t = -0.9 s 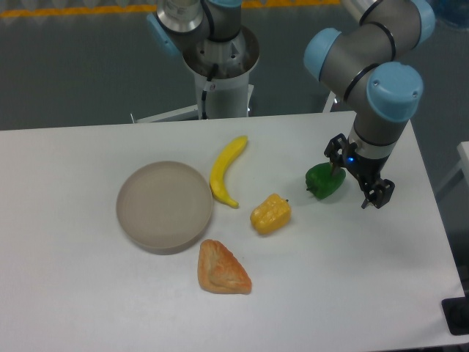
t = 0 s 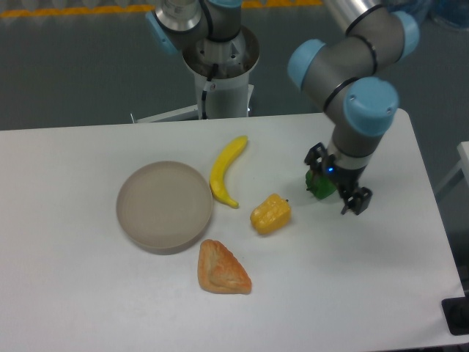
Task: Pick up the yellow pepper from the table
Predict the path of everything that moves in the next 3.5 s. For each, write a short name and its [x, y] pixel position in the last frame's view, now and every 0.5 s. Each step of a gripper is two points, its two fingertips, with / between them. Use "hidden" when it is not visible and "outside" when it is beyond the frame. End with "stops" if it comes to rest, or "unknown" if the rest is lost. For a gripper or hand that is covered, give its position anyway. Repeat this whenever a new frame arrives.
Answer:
yellow bell pepper: [270, 215] [270, 215] [270, 215] [270, 215] [275, 215] [298, 214] [322, 208] [347, 199]
gripper: [345, 208]/[316, 179] [320, 215]/[293, 187] [308, 221]/[283, 193] [289, 220]/[266, 191] [278, 220]/[261, 201] [297, 220]/[288, 212] [346, 199]/[337, 191] [354, 199]/[346, 192]

